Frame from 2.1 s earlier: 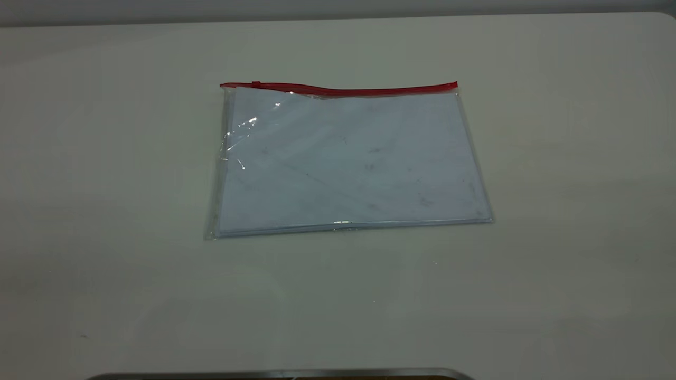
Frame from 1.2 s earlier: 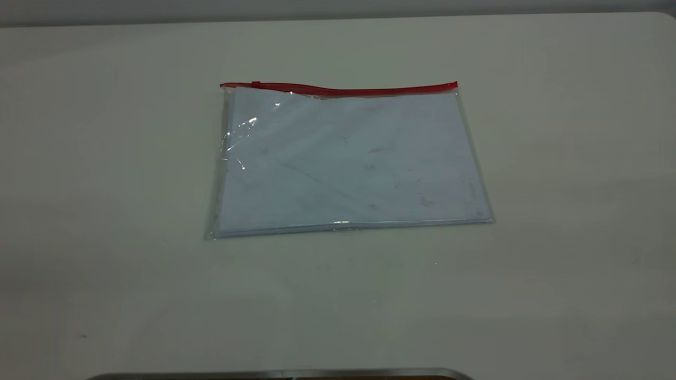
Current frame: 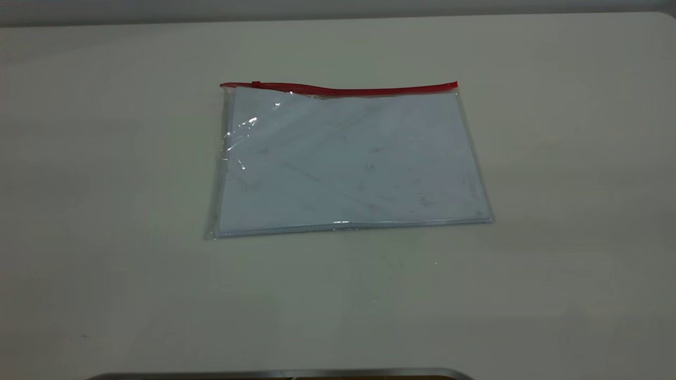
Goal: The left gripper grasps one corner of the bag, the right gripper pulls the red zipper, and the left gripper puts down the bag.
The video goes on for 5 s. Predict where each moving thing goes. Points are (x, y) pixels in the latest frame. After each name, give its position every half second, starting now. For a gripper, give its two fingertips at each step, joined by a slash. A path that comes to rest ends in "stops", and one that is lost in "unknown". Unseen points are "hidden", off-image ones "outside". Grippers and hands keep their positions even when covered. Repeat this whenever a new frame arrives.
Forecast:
clear plastic bag with red zipper: (350, 159) (350, 159) (350, 159) (350, 159) (350, 159) (350, 159) (353, 157) (362, 150) (375, 156) (386, 182) (396, 201)
robot's left gripper: outside outside (68, 2)/outside (148, 64)/(179, 52) (201, 110)/(229, 102) (223, 121)/(251, 115) (253, 116)/(277, 110) (284, 84)/(285, 85) (321, 81)/(319, 84) (343, 92)/(342, 95) (352, 94)/(351, 97)
robot's right gripper: outside outside outside outside outside outside outside outside (503, 64)/(540, 41) (426, 81)/(458, 61) (376, 69)/(402, 49)

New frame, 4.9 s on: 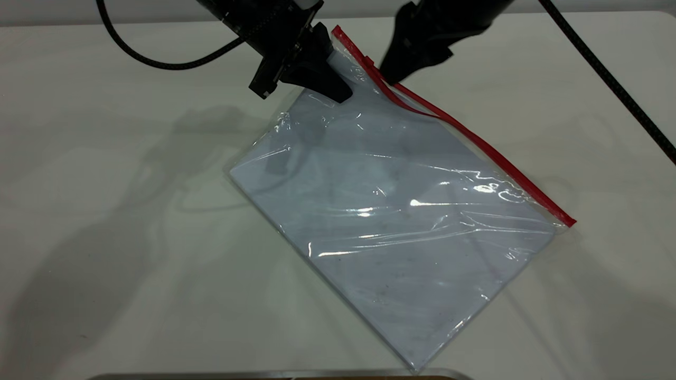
robot's left gripper: (352, 94)/(351, 97) (358, 91)/(356, 94) (358, 90)/(357, 93) (358, 90)/(357, 93) (361, 89)/(360, 92) (372, 86)/(372, 88) stops
robot's right gripper: (389, 76)/(417, 56) (360, 77)/(385, 59) (369, 64)/(374, 60) (370, 63)/(372, 62) (383, 72)/(385, 71) (414, 81)/(415, 80) (414, 94)/(416, 93) (413, 100)/(420, 97) (405, 93)/(415, 88) (397, 86)/(405, 82) (410, 79)/(412, 78)

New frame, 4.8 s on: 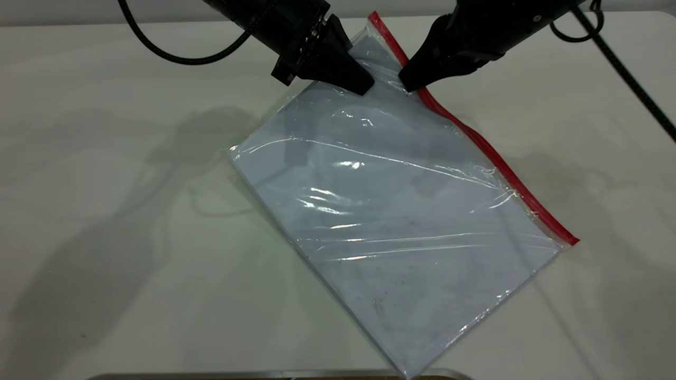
clear plastic bag with red zipper: (397, 202) (399, 203) (396, 202) (393, 202) (393, 202) (393, 202) (393, 202) (394, 202) (394, 202) (393, 200) (383, 189)
robot's left gripper: (372, 87)/(371, 89) (375, 86)/(374, 89) (376, 88)/(375, 90) (371, 87)/(370, 89) (370, 87)/(370, 89) (371, 87)/(370, 89) (371, 86)/(370, 89) (372, 87)/(371, 89) (372, 86)/(372, 88) (369, 85)/(369, 88) (344, 76)/(344, 78)
robot's right gripper: (406, 82)/(408, 81) (415, 86)/(417, 85) (423, 98)/(427, 96) (421, 95)/(426, 93) (408, 79)/(418, 75) (408, 76)/(415, 73) (412, 75)/(413, 74) (426, 92)/(427, 91) (439, 102)/(440, 102) (458, 126)/(459, 125) (479, 139)/(480, 138)

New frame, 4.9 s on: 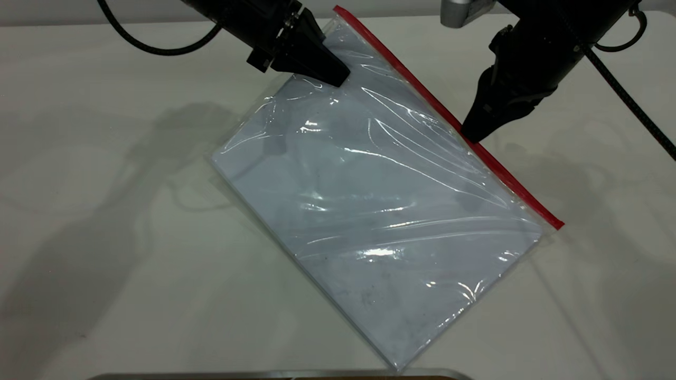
clear plastic bag with red zipper: (382, 189) (387, 187) (391, 185) (389, 194) (385, 207) stops
robot's left gripper: (346, 77)/(346, 79) (344, 74)/(343, 76) (343, 74)/(343, 76) (333, 76)/(332, 85) (282, 15)/(297, 34) outside outside outside outside outside outside
robot's right gripper: (475, 136)/(476, 135) (532, 168)/(534, 167) (585, 192)/(587, 191) (561, 176)/(576, 168) (545, 52)/(572, 39) outside outside outside outside stops

